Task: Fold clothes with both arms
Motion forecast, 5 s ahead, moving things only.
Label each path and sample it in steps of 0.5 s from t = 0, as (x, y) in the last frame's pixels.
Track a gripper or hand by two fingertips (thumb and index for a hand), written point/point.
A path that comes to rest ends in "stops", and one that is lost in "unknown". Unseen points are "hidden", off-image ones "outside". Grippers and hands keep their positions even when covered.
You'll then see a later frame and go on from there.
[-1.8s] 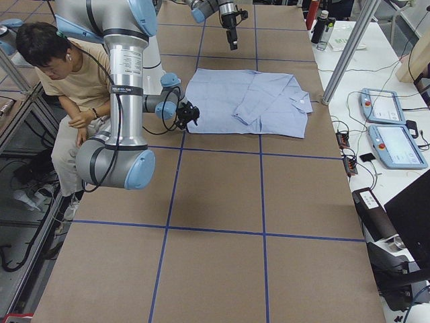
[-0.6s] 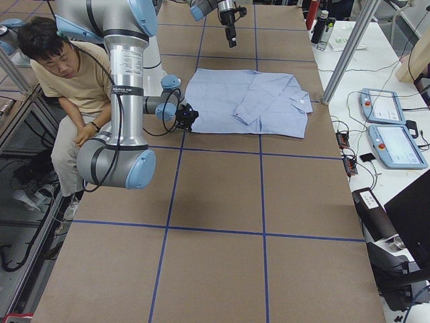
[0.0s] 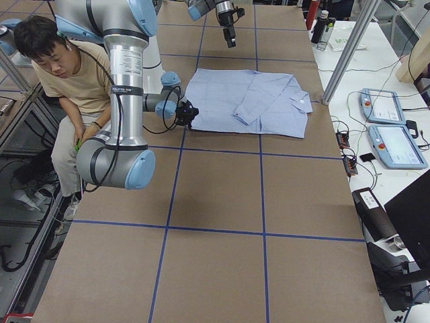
hand on the right: (83, 137)/(79, 145) (82, 136)/(78, 143) (83, 136)/(79, 143) (84, 135)/(79, 143) (82, 136)/(78, 144) (77, 138)/(74, 146) (72, 140)/(70, 148) (72, 141)/(69, 150) (78, 140)/(75, 149) (84, 136)/(81, 145) (89, 133)/(85, 140)
robot's left gripper: (231, 49)/(234, 48) (215, 57)/(218, 58) (200, 66)/(203, 70) (198, 67)/(201, 72) (198, 66)/(201, 71) (198, 68)/(200, 72) (198, 68)/(200, 73) (198, 69)/(200, 72) (200, 70)/(200, 70) (197, 67)/(198, 67) (191, 66)/(191, 66)

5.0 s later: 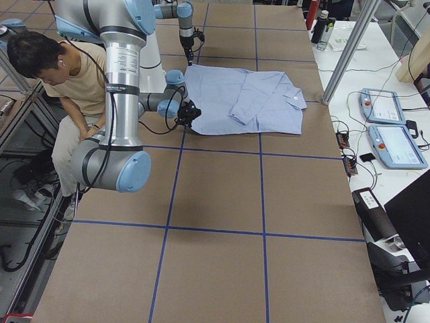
light blue shirt: (243, 101) (246, 100) (249, 100) (251, 99) (254, 99) (259, 100) (263, 101) (266, 101) (268, 101) stops
hand on the right: (89, 133)/(85, 140) (88, 133)/(85, 141) (80, 112)/(74, 118) (70, 89)/(62, 92) (64, 75)/(55, 77) stops
robot's left gripper: (191, 66)/(191, 66) (198, 61)/(198, 61) (208, 53)/(208, 53) (211, 45)/(211, 45) (215, 45)/(216, 45) (231, 49)/(231, 49) (248, 51)/(249, 51) (264, 54)/(265, 54) (275, 56)/(275, 56) (281, 61)/(281, 61) (283, 64)/(283, 64)
robot's right gripper: (191, 127)/(190, 127) (200, 123)/(199, 123) (211, 118)/(211, 119) (215, 114)/(215, 115) (222, 114)/(222, 114) (232, 111)/(232, 111) (249, 112)/(248, 112) (271, 115)/(271, 116) (288, 116)/(287, 117) (293, 121)/(292, 121) (293, 125)/(293, 126)

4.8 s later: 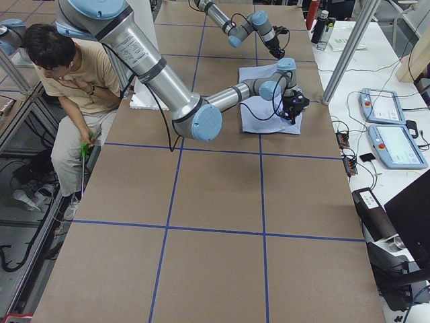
light blue shirt: (270, 101) (270, 101) (270, 101) (270, 102) (270, 102) (270, 102) (268, 102) (266, 103) (250, 106) (223, 113) (212, 115)
hand on the right: (65, 77)/(56, 79) (67, 78)/(57, 80) (68, 79)/(59, 80) (69, 80)/(60, 81) (70, 80)/(61, 82) (70, 81)/(62, 83) (71, 81)/(62, 83) (71, 81)/(62, 83) (71, 80)/(63, 82) (72, 79)/(65, 80) (74, 78)/(67, 79)
robot's left gripper: (282, 63)/(283, 63) (282, 63)/(285, 64) (281, 57)/(288, 58) (279, 54)/(285, 54) (279, 54)/(284, 54) (277, 53)/(283, 54) (276, 53)/(281, 54) (276, 52)/(282, 53) (271, 56)/(276, 56) (258, 61)/(262, 61) (236, 65)/(241, 66)
robot's right gripper: (293, 124)/(293, 124) (294, 126)/(293, 126) (296, 115)/(286, 121) (267, 119)/(253, 128) (251, 125)/(238, 133) (249, 127)/(239, 133) (250, 127)/(246, 130) (244, 124)/(244, 124) (202, 121)/(202, 121) (168, 116)/(168, 116) (171, 111)/(162, 115)

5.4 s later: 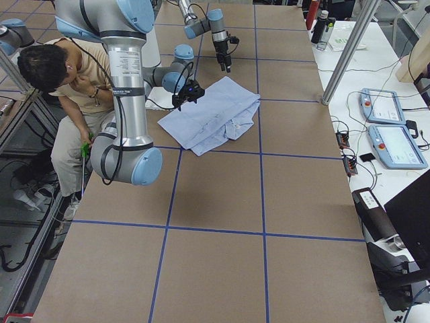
light blue shirt: (212, 115) (212, 115) (212, 115) (214, 114) (221, 109) (232, 104) (240, 103) stops
robot's left gripper: (224, 72)/(229, 73) (221, 78)/(226, 80) (222, 80)/(225, 82) (225, 81)/(225, 81) (242, 76)/(242, 76) (272, 76)/(272, 76) (284, 80)/(284, 80) (272, 70)/(276, 72) (260, 58)/(263, 59) stops
robot's right gripper: (194, 104)/(180, 111) (212, 98)/(198, 106) (214, 99)/(200, 107) (214, 99)/(200, 107) (215, 99)/(200, 107) (217, 97)/(202, 105) (218, 94)/(204, 103) (215, 91)/(203, 100) (202, 96)/(197, 106) (198, 102)/(199, 110) (197, 106)/(200, 113)

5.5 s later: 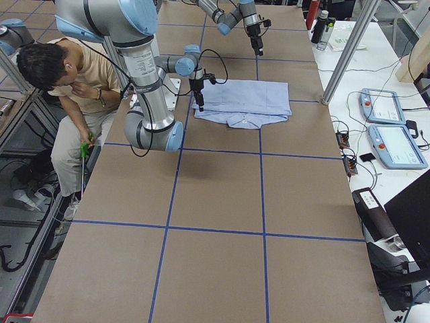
hand on the right: (78, 82)/(69, 83) (77, 82)/(68, 83) (77, 82)/(68, 84) (77, 82)/(68, 84) (79, 92)/(73, 96) (80, 107)/(78, 112) (79, 121)/(77, 128) (78, 136)/(76, 143) (78, 142)/(76, 151) stops
robot's left gripper: (258, 56)/(261, 57) (257, 56)/(261, 57) (257, 56)/(261, 57) (257, 56)/(261, 56) (257, 55)/(261, 55) (257, 55)/(261, 55) (256, 55)/(260, 55) (256, 54)/(260, 54) (256, 53)/(260, 53) (255, 51)/(259, 51) (255, 49)/(258, 49)
robot's right gripper: (198, 105)/(202, 112) (200, 106)/(204, 113) (206, 110)/(210, 116) (211, 117)/(215, 123) (213, 117)/(217, 124) (218, 110)/(222, 117) (225, 110)/(229, 117) (236, 116)/(240, 123) (240, 122)/(245, 130) (238, 113)/(238, 123) (234, 104)/(225, 114)

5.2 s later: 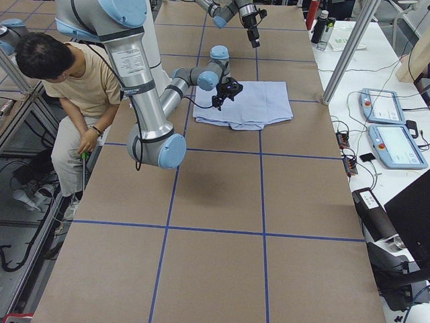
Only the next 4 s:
robot's right gripper: (232, 101)/(220, 110) (219, 103)/(205, 109) (212, 109)/(199, 115) (213, 112)/(201, 119) (206, 113)/(194, 120) (203, 115)/(192, 121) (205, 116)/(195, 122) (205, 117)/(196, 122) (201, 119)/(200, 119)

